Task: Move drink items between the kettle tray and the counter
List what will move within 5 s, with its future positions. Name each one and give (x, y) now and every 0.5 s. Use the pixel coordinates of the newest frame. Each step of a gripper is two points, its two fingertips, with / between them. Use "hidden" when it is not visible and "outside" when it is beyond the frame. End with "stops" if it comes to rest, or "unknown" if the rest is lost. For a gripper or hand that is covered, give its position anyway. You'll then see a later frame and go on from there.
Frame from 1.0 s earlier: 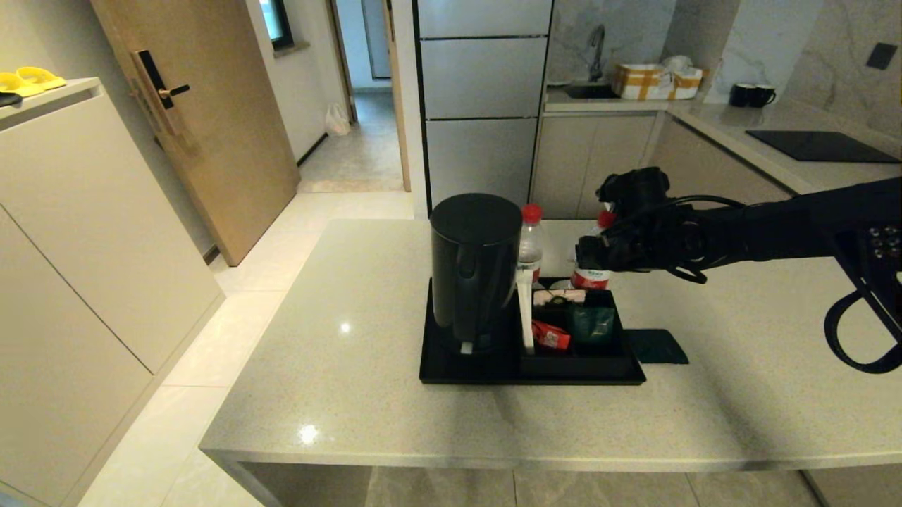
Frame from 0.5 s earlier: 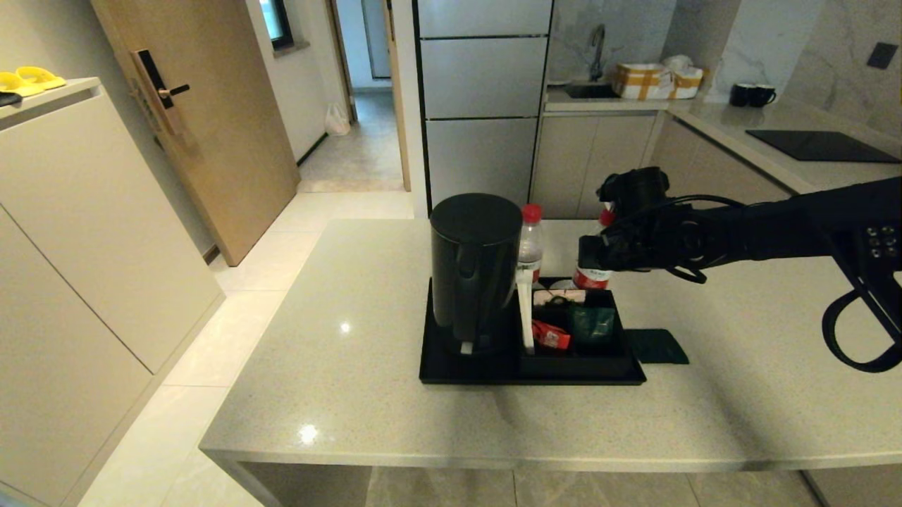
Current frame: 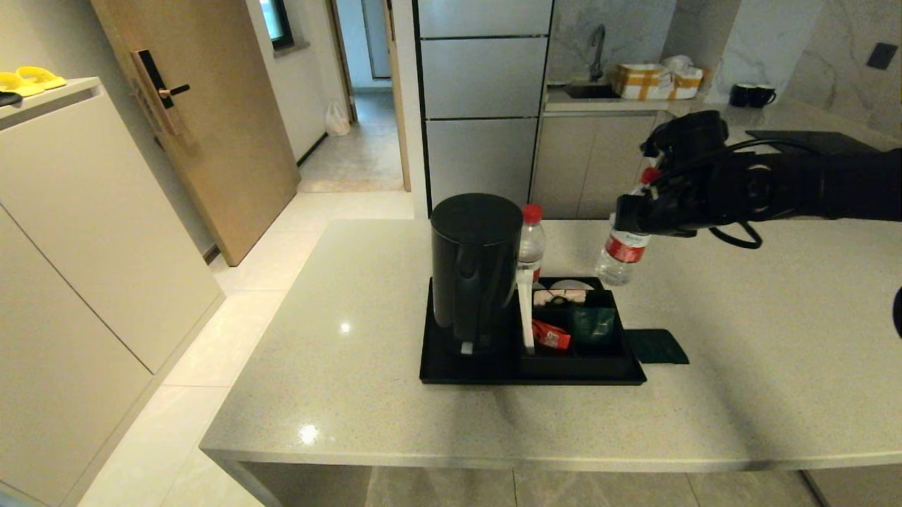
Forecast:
clear water bottle with red cap: (629, 231) (715, 242) (770, 264) (777, 283) (782, 289) stops
robot's right gripper: (615, 219)/(645, 221) (712, 214)/(745, 218) (754, 251)/(789, 259) (756, 277)/(791, 286) (761, 273)/(805, 284) (755, 276)/(818, 292) (748, 279)/(819, 298) (778, 274)/(862, 292) outside outside outside

